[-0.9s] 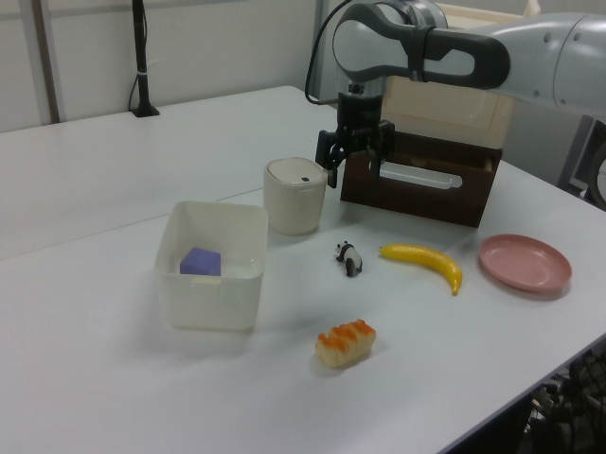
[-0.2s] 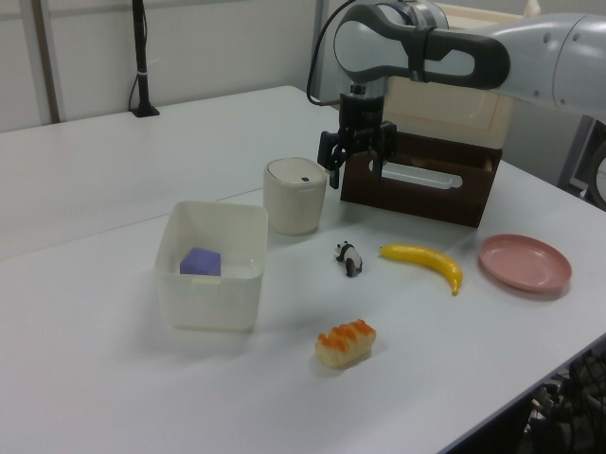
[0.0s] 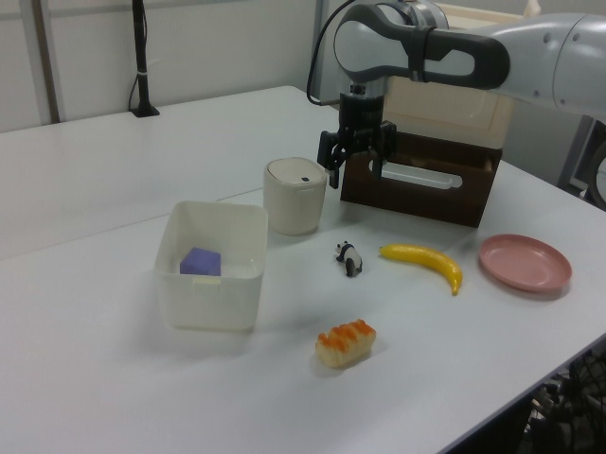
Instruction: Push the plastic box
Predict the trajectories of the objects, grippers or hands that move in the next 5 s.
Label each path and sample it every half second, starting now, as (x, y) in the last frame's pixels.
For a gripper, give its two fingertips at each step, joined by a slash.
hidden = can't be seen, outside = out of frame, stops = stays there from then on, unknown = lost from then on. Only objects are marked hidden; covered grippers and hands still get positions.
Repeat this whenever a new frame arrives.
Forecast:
translucent white plastic box: (212, 265) (212, 265) (212, 265) (212, 265) (212, 265) (212, 265) (212, 265) (211, 265) (197, 263) (187, 262) (187, 262)
purple cube: (201, 267) (201, 267) (201, 267) (201, 267) (201, 267) (201, 267) (201, 267) (200, 267) (191, 264) (182, 262) (182, 262)
gripper: (375, 179)/(336, 187) (375, 178)/(336, 187) (375, 178)/(337, 187) (376, 178)/(338, 187) (373, 177)/(338, 188) (348, 185)/(333, 203) (313, 215)/(306, 237) (284, 242)/(278, 269) (265, 238)/(256, 266) (254, 233)/(242, 263) (294, 205)/(283, 233)

